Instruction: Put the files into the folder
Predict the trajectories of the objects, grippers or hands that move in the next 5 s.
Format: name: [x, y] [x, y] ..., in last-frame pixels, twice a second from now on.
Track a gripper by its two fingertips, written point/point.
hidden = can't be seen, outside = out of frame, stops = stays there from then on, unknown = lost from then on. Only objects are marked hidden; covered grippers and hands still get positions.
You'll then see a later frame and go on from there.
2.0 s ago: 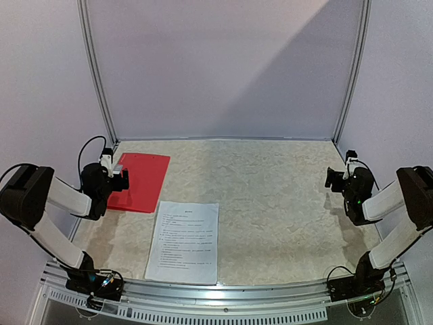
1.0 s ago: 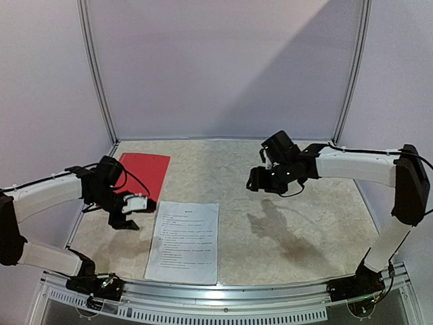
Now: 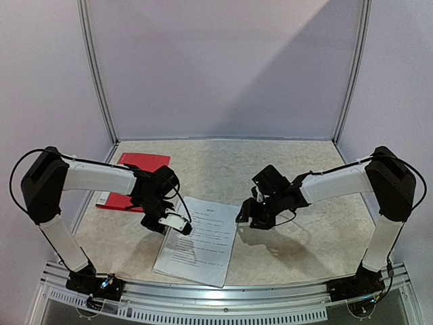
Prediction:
stack of printed papers: [200, 240] [209, 240] [210, 240] [211, 238] [232, 209] [254, 180] [259, 173] [265, 172] [271, 171] [278, 169] [287, 167]
single printed sheet: [200, 240] [209, 240] [210, 240] [212, 238] [233, 209] [255, 180] [260, 172] [266, 171] [272, 170] [279, 168] [288, 165]
robot's left gripper: [170, 224]/[164, 234] [170, 213]/[165, 225] [121, 194]/[125, 218] [129, 189]/[137, 208] [129, 186]/[138, 205] [129, 186]/[137, 205] [128, 187]/[136, 205] [119, 188]/[130, 204] [119, 188]/[130, 203] [118, 185]/[129, 200] [99, 169]/[113, 173]
robot's right gripper: [236, 221]/[250, 226] [243, 212]/[259, 215] [172, 262]/[188, 239] [185, 274]/[193, 256] [213, 242]/[223, 232] [251, 209]/[262, 203] [258, 209]/[270, 199] [218, 170]/[234, 161] [231, 178]/[246, 172] [259, 173]/[271, 171] [261, 175]/[277, 173]

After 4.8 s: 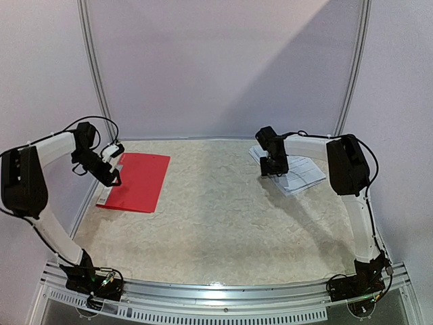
red folder: [136, 181] [137, 181] [162, 179] [174, 176] [175, 176] [175, 174] [174, 168] [171, 163] stops
robot's left gripper: [106, 173]/[120, 184] [107, 183]/[120, 183] [131, 191]/[141, 195] [152, 186]/[159, 202] [188, 186]/[189, 209] [187, 185]/[187, 200] [187, 182]/[186, 194] [186, 180]/[186, 180] [174, 152]/[174, 152] [169, 164]/[169, 164] [170, 164]/[170, 164]
robot's right gripper: [266, 173]/[279, 171] [252, 164]/[271, 163] [254, 185]/[273, 186] [244, 195]/[263, 198] [252, 192]/[270, 195] [253, 192]/[272, 195] [250, 192]/[269, 194] [249, 193]/[268, 195] [228, 169]/[240, 180] [198, 165]/[205, 179] [195, 167]/[199, 179]

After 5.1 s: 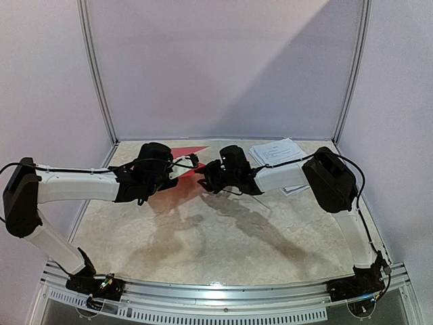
red folder: [174, 163] [183, 167] [196, 162] [202, 194] [212, 211] [211, 212] [210, 213] [210, 216] stops
robot's left gripper: [170, 164]/[170, 164] [165, 139]/[176, 161] [105, 122]/[123, 133] [101, 138]/[119, 149] [135, 153]/[149, 172] [176, 169]/[183, 190] [205, 164]/[211, 182] [215, 170]/[221, 187] [201, 179]/[207, 194] [141, 163]/[155, 172] [139, 213]/[152, 202]
robot's right gripper: [196, 170]/[199, 180] [209, 168]/[209, 168] [192, 138]/[192, 138] [219, 181]/[219, 181] [264, 208]/[264, 208] [306, 223]/[314, 233] [246, 168]/[254, 170] [248, 207]/[253, 208] [264, 217]/[269, 218] [259, 213]/[263, 213] [257, 212]/[262, 213]

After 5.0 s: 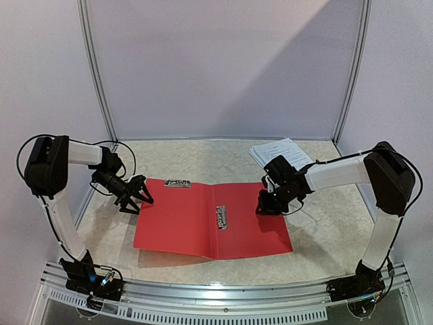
robot's left gripper: [141, 213]/[153, 202] [153, 204]/[153, 204] [154, 200]/[154, 200] [153, 200]/[154, 200] [153, 200]/[153, 200] [152, 200]/[152, 200] stops
robot's right gripper: [257, 212]/[261, 212] [253, 211]/[257, 211] [220, 213]/[225, 214] [220, 225]/[223, 225] [220, 228]/[221, 229] [223, 229]/[223, 229] [225, 227]/[225, 227] [214, 214]/[217, 215] [215, 204]/[219, 204] [208, 222]/[208, 222] [208, 193]/[208, 193]

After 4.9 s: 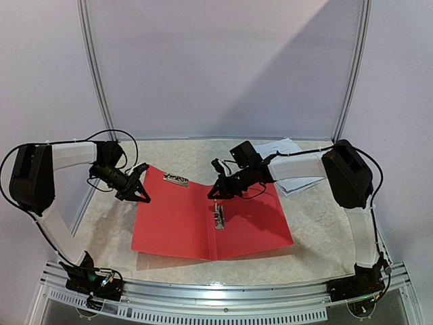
single printed sheet: [288, 165] [288, 165] [288, 165] [288, 165] [284, 164] [281, 162] [280, 162] [280, 162] [280, 162] [278, 162] [276, 163]
robot's left gripper: [149, 201]/[150, 201] [148, 199]/[148, 199] [141, 192]/[147, 191] [124, 173]/[137, 176] [127, 162]/[140, 167] [144, 171]/[157, 178] [181, 152]/[192, 163] [217, 162]/[223, 179] [217, 169]/[221, 187] [219, 172]/[222, 190] [219, 172]/[223, 190]
robot's right gripper: [209, 197]/[209, 197] [207, 176]/[207, 176] [286, 148]/[302, 153] [320, 165]/[337, 170] [314, 169]/[319, 172] [309, 167]/[312, 169] [308, 165]/[310, 168] [308, 167]/[310, 170] [306, 168]/[310, 172] [306, 167]/[309, 170] [302, 168]/[304, 171]

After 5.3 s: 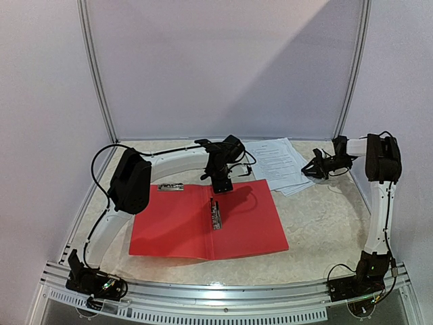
single printed sheet: [274, 163] [273, 164] [273, 164] [271, 164] [270, 163] [277, 157] [285, 142] [252, 153] [231, 173] [230, 168] [232, 162]
robot's left gripper: [219, 171]/[223, 190] [220, 171]/[223, 190] [220, 171]/[223, 189] [220, 171]/[224, 189] [220, 171]/[224, 189] [220, 170]/[224, 190] [215, 132]/[222, 159] [178, 126]/[185, 147] [182, 133]/[183, 156] [187, 131]/[187, 152] [196, 133]/[195, 144]
robot's right gripper: [301, 170]/[303, 173] [304, 172]/[308, 176] [304, 173]/[309, 178] [299, 173]/[301, 177] [294, 172]/[296, 175] [301, 163]/[301, 163] [284, 121]/[284, 121] [246, 145]/[246, 145] [252, 183]/[252, 183] [259, 187]/[259, 187] [266, 183]/[266, 183]

